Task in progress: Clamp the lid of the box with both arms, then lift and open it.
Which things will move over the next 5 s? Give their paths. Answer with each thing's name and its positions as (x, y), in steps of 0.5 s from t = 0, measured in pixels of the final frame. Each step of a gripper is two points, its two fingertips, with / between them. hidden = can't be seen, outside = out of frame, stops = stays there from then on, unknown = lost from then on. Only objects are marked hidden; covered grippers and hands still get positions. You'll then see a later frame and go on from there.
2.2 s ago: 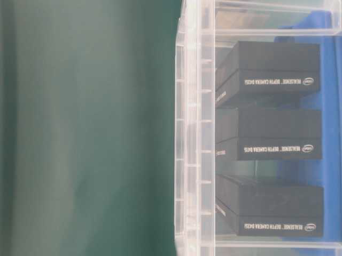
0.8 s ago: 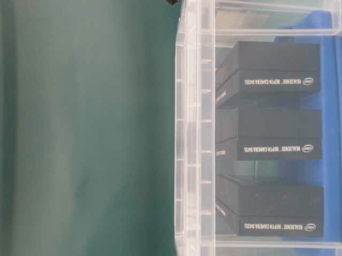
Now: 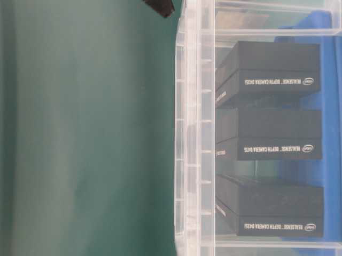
clear plastic lid: (186, 133) (186, 134) (186, 134) (186, 134) (186, 134) (186, 134) (186, 134) (186, 134) (178, 133) (167, 133) (164, 133)
left gripper: outside (147, 253)/(150, 255) (167, 248)/(170, 255) outside (176, 255)/(179, 255) (178, 255)/(181, 255) (184, 252)/(184, 255) (187, 251)/(186, 255) (171, 250)/(170, 254) (151, 252)/(152, 255) (149, 253)/(149, 255)
right gripper: (168, 15)/(174, 10) (175, 27)/(183, 16) (180, 29)/(184, 17) (180, 29)/(184, 19) (180, 29)/(184, 19) (180, 29)/(184, 19) (180, 29)/(184, 19) (179, 28)/(184, 19) (169, 23)/(172, 17) (156, 14)/(157, 9) outside

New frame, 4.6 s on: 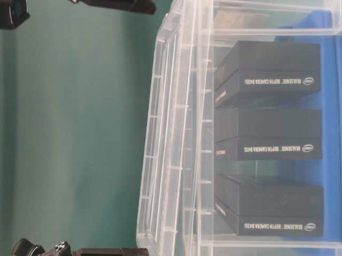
clear plastic lid: (165, 133) (164, 133) (174, 133) (184, 133) (186, 133) (186, 133) (186, 133) (186, 133) (186, 133) (177, 129) (172, 130)
left gripper: (149, 253)/(149, 255) (149, 253)/(149, 255) outside outside outside (173, 238)/(170, 236) (184, 248)/(182, 246) (187, 246)/(184, 245) (187, 248)/(185, 246) (166, 243)/(164, 242) (157, 245)/(155, 243)
right gripper: (153, 12)/(155, 7) outside outside (183, 29)/(186, 5) (182, 28)/(186, 7) (181, 28)/(186, 10) (181, 28)/(186, 11) (181, 28)/(186, 12) (180, 27)/(186, 13) (165, 17)/(170, 12) (151, 18)/(156, 14)

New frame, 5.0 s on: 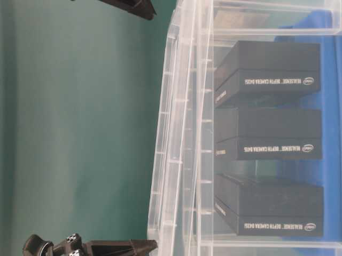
clear plastic lid: (172, 130) (171, 130) (173, 132) (173, 132) (171, 130) (167, 130) (156, 132) (149, 139) (146, 135) (162, 134) (178, 135)
left gripper: (157, 245)/(156, 243) (155, 246)/(153, 244) (154, 247)/(153, 245) (154, 248)/(152, 245) (153, 247)/(152, 245) (153, 247)/(151, 245) (148, 253)/(147, 250) outside outside outside outside
right gripper: (151, 19)/(156, 14) (163, 10)/(169, 4) (174, 12)/(178, 7) (179, 21)/(181, 16) (180, 28)/(182, 21) (174, 28)/(177, 22) (153, 26)/(158, 22) (136, 26)/(140, 22) (132, 20)/(137, 16) (147, 10)/(151, 6) (158, 7)/(163, 1)

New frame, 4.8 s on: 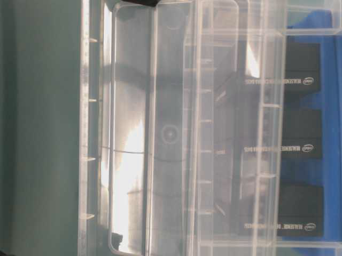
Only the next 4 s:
clear plastic lid: (171, 134) (188, 135) (204, 137) (210, 139) (216, 142) (212, 133) (206, 122) (201, 113) hidden
right gripper: (156, 5)/(160, 0) (161, 9)/(166, 2) (167, 13)/(173, 5) outside outside outside (103, 9)/(103, 0) (102, 13)/(105, 3) (60, 24)/(66, 18)

